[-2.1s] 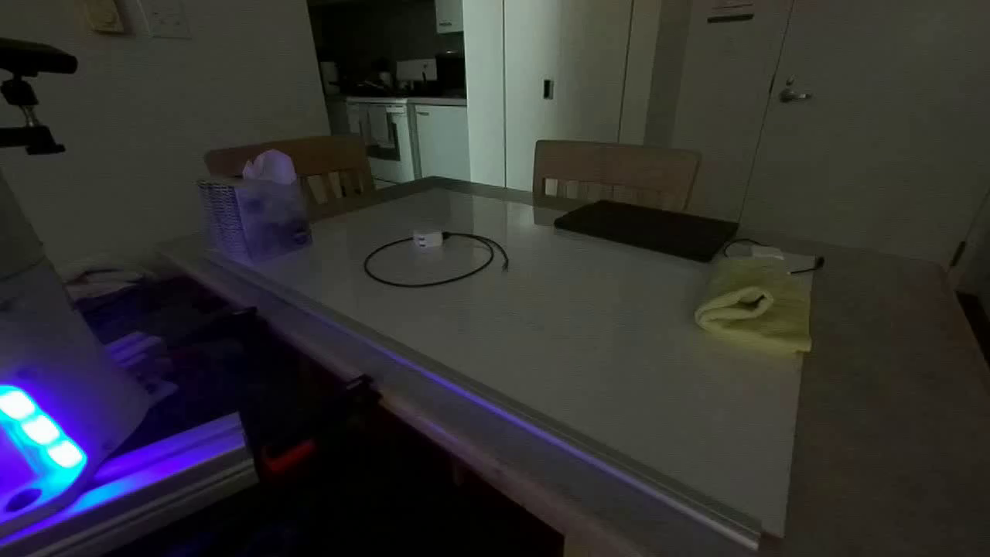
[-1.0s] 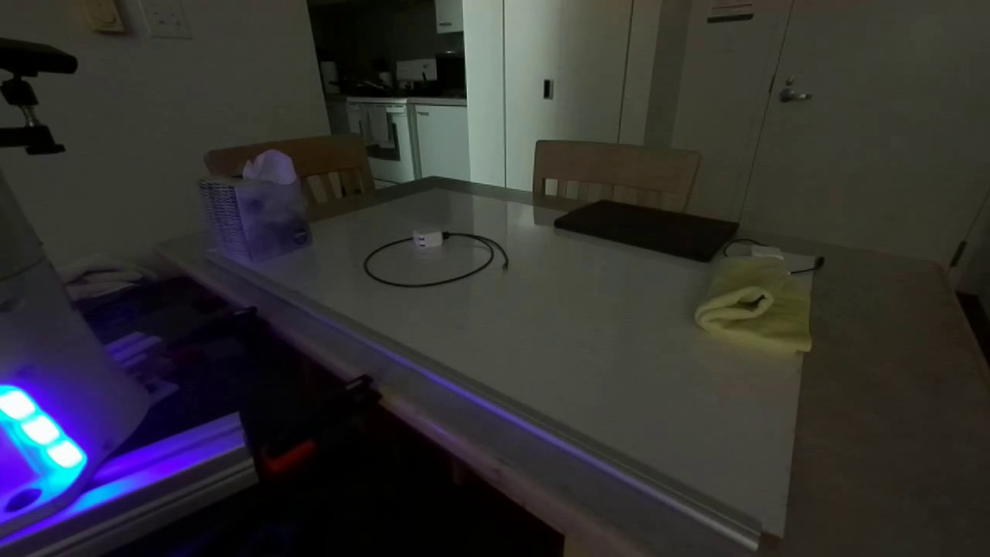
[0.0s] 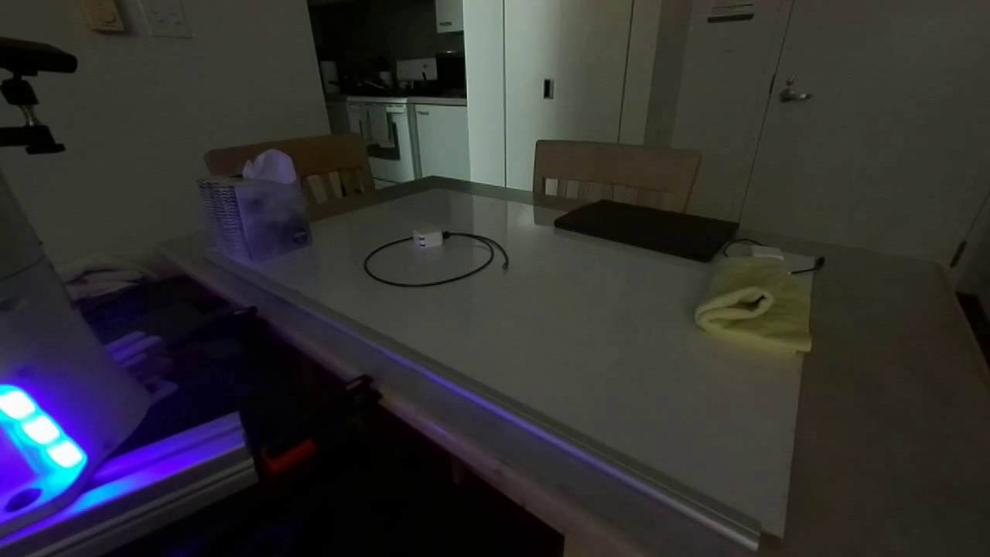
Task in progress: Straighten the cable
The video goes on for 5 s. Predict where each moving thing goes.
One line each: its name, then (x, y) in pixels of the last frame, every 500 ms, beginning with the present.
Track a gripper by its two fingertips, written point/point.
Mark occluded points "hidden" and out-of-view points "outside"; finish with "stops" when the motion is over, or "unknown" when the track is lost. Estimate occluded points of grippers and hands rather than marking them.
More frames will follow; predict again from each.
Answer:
gripper: outside outside (464, 1)/outside (435, 80)/(380, 61) (437, 112)/(384, 93) (431, 115)/(381, 97) (402, 141)/(358, 123) (424, 164)/(387, 149) (444, 174)/(414, 156) (442, 182)/(412, 164) (428, 188)/(403, 172)

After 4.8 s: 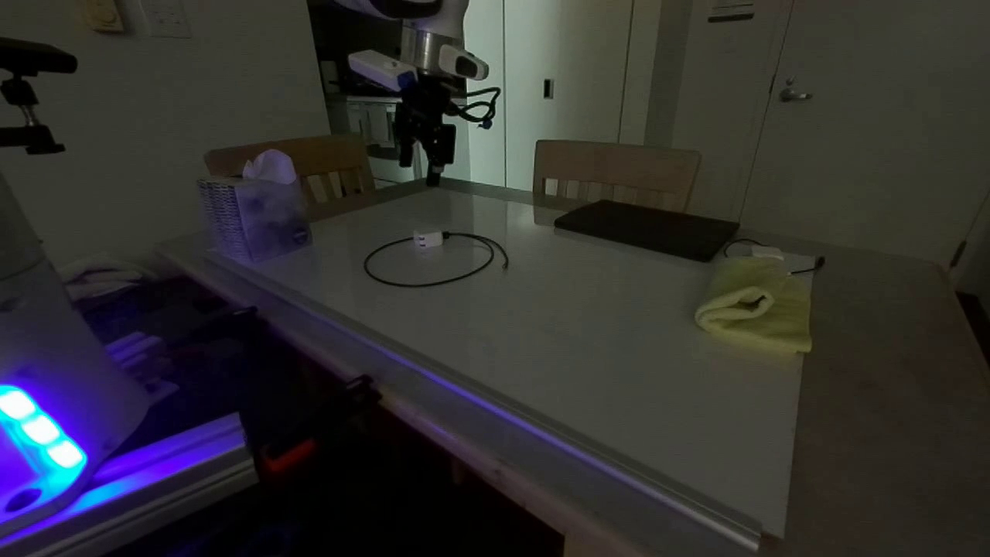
white charger block: (427, 238) (427, 238) (427, 238) (427, 238) (427, 238) (429, 238) (431, 238) (433, 237) (441, 239) (462, 246) (484, 253)
gripper: (433, 185)/(407, 168) (425, 198)/(403, 183) (432, 216)/(411, 201) (439, 232)/(417, 217) (441, 246)/(416, 232) (442, 248)/(420, 234) (439, 247)/(425, 239) (440, 246)/(427, 237) (452, 246)/(441, 239) (480, 255)/(476, 247) (482, 259)/(484, 250)

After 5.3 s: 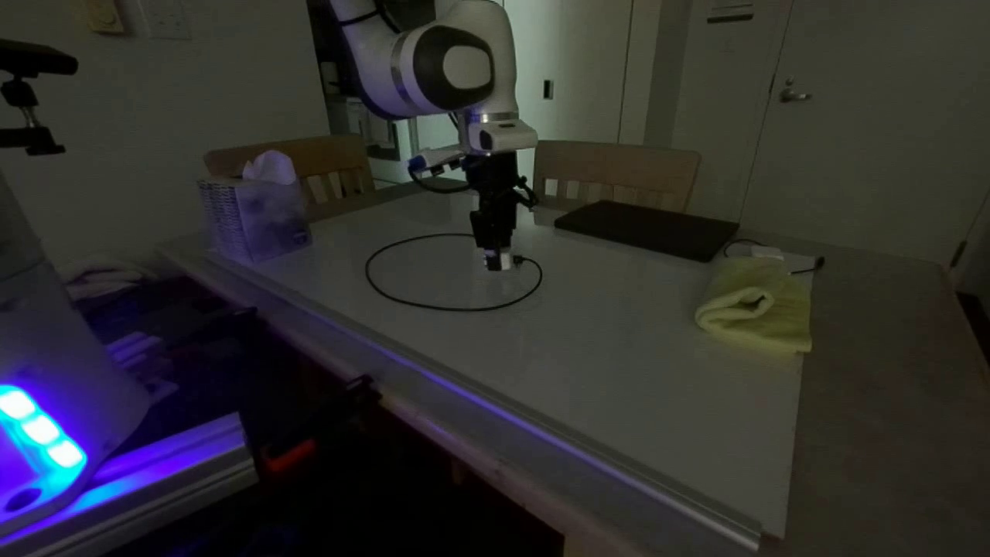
white charger block: (498, 258) (503, 262) (518, 265) (530, 271) (545, 278) (564, 288) (585, 298) (605, 309) (627, 326) (634, 339) (641, 351)
black cable: (453, 271) (453, 273) (452, 276) (450, 279) (450, 281) (453, 283) (457, 284) (460, 286) (467, 288) stops
gripper: (496, 268)/(505, 258) (500, 272)/(511, 262) (506, 273)/(527, 266) (518, 280)/(545, 275) (526, 280)/(556, 278) (563, 305)/(598, 310) (573, 310)/(608, 319) (593, 308)/(622, 323) (627, 328)/(649, 352) (627, 330)/(648, 354) (643, 348)/(655, 378)

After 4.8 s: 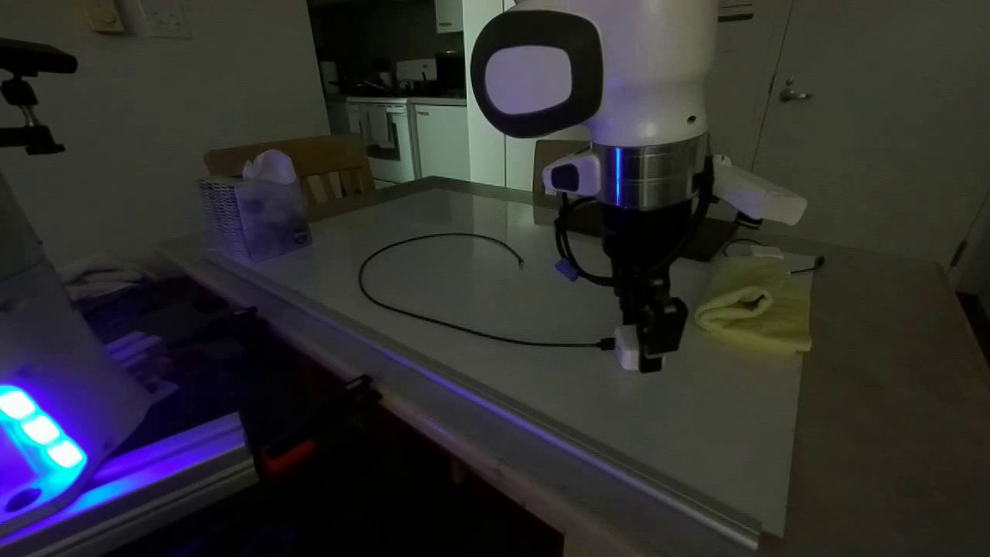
gripper: (634, 341)/(651, 369) (648, 351)/(657, 383) (642, 334)/(660, 388) (589, 297)/(630, 338) (522, 274)/(569, 305) (468, 268)/(521, 293) (467, 269)/(521, 293) (445, 290)/(507, 303) (440, 290)/(502, 301) (450, 253)/(504, 255) (462, 249)/(514, 249)

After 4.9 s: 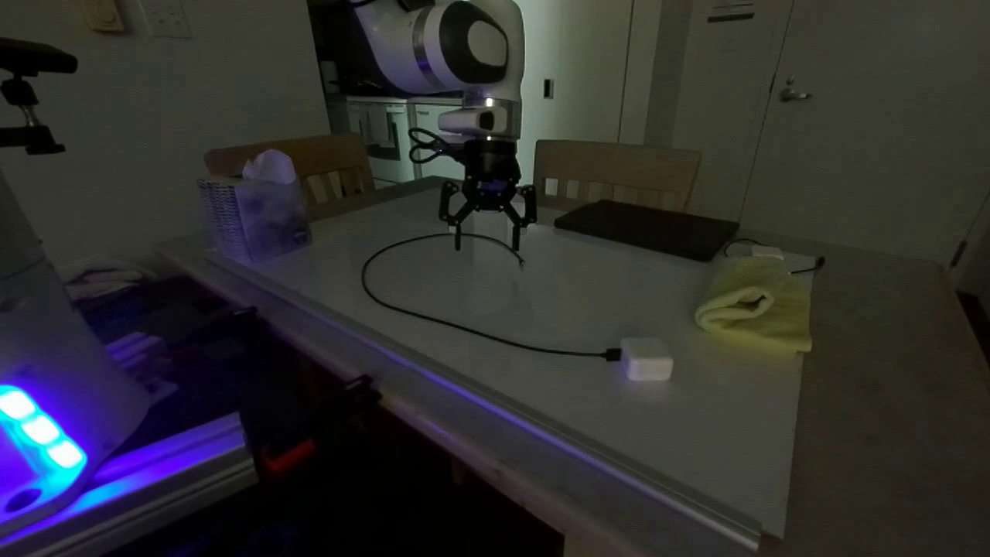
black cable: (473, 296) (473, 296) (473, 296) (473, 296) (473, 296) (473, 295) (471, 295) (469, 294) (462, 295) (453, 298) (444, 300)
gripper: (461, 250)/(513, 249) (478, 243)/(529, 239) (483, 248)/(533, 241) (487, 258)/(536, 251) (487, 268)/(532, 262) (498, 268)/(517, 265) (501, 265)/(505, 265) (493, 261)/(496, 261) (472, 261)/(475, 262) (420, 255)/(424, 256) (428, 257)/(432, 258)

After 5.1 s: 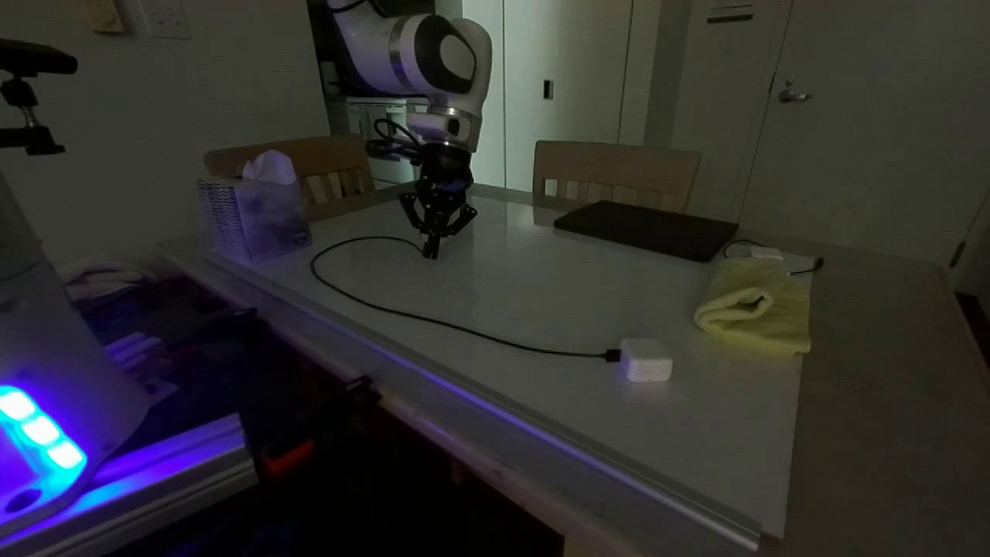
black cable: (442, 300) (435, 298) (430, 297) (430, 294) (428, 289) (428, 287) (428, 283) (430, 281) stops
gripper: (429, 257)/(433, 257) (420, 236)/(423, 236) (421, 234)/(424, 234) (425, 216)/(428, 216) (419, 203)/(420, 203) (419, 201)/(421, 201) (409, 184)/(410, 184) (398, 184)/(397, 184) (391, 177)/(390, 177) (374, 173)/(372, 172) (374, 174)/(373, 174)

